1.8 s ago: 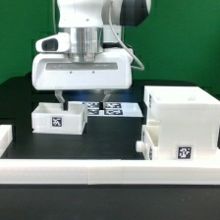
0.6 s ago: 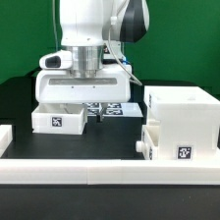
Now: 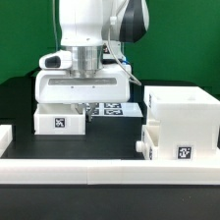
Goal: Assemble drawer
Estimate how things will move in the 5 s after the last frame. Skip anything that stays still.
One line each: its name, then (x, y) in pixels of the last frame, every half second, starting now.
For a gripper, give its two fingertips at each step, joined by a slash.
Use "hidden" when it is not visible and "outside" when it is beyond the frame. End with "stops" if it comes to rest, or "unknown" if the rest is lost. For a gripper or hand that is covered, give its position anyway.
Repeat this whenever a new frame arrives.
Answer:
white drawer with knob: (61, 119) (63, 118) (74, 112) (77, 114) (78, 119) (92, 121) (106, 123) (116, 124) (119, 124) (122, 124) (125, 125)
gripper: (82, 122)/(84, 122) (84, 121)/(86, 121) (95, 114)/(97, 114) (98, 113)/(100, 113) (93, 116)/(94, 115) (93, 115)/(94, 114) (93, 115)/(93, 114) (101, 121)/(101, 120) (106, 119)/(106, 118) (105, 119)/(105, 118) (111, 120)/(111, 119)

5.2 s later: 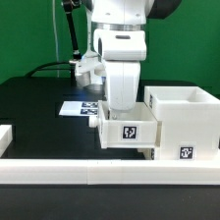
white drawer with knob: (126, 125) (126, 123) (125, 122) (125, 126) (126, 127) (127, 126) (130, 125) (131, 125) (134, 125) (135, 127) (126, 135)
gripper: (113, 120)/(113, 119) (113, 119)/(113, 118) (112, 117)/(112, 116) (113, 121)/(112, 120) (113, 122)/(113, 121) (112, 121)/(112, 120) (116, 121)/(115, 120) (118, 122)/(118, 121) (120, 122)/(120, 121) (123, 121)/(122, 121) (125, 124)/(122, 117)

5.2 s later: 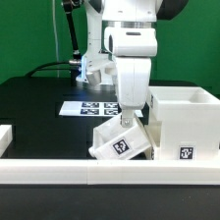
white drawer with knob: (121, 140) (109, 147) (109, 147) (109, 147) (109, 147) (108, 146) (105, 137) (102, 125) (111, 127) (111, 128) (122, 127)
gripper: (126, 125)/(122, 114) (112, 128)/(110, 115) (101, 138)/(101, 124) (99, 148)/(100, 133) (101, 145)/(103, 136) (99, 141)/(99, 140) (95, 128)/(95, 127) (92, 118)/(92, 117) (95, 121)/(95, 120) (95, 121)/(95, 121) (105, 121)/(105, 120)

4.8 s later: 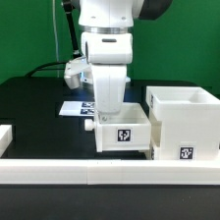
white drawer with knob: (121, 127) (123, 128) (125, 127) (126, 126) (126, 127) (129, 127) (132, 127) (136, 126) stops
gripper: (104, 121)/(103, 120) (105, 122)/(105, 121) (108, 120)/(108, 120) (109, 119)/(108, 119) (110, 122)/(109, 121) (112, 122)/(112, 121) (117, 122)/(116, 121) (118, 122)/(118, 121) (119, 122)/(119, 121) (122, 122)/(121, 121) (121, 122)/(121, 115)

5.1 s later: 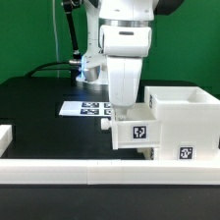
white drawer with knob: (136, 125) (133, 125) (133, 125) (133, 125) (133, 125) (135, 125) (141, 125) (148, 124) (152, 122) (151, 123) (155, 124)
gripper: (121, 120)/(121, 113) (107, 99)/(108, 87) (75, 107)/(79, 94) (74, 129)/(77, 113) (83, 134)/(86, 117) (91, 136)/(92, 118) (114, 134)/(112, 117) (120, 134)/(119, 117) (122, 134)/(121, 116) (122, 134)/(120, 117) (126, 136)/(120, 119)

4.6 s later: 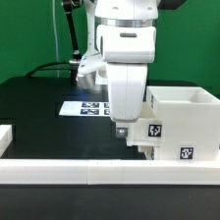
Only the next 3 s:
white drawer with knob: (150, 124) (156, 124) (162, 124) (168, 123) (176, 119) (175, 122) (173, 125)
white drawer cabinet: (184, 126) (184, 126) (184, 126) (185, 125) (189, 122) (186, 124) (183, 126)
gripper: (122, 134)/(119, 117) (127, 137)/(120, 120) (127, 137)/(121, 120) (138, 141)/(134, 123) (145, 132)/(141, 113) (153, 117)/(147, 99) (108, 119)/(102, 104)

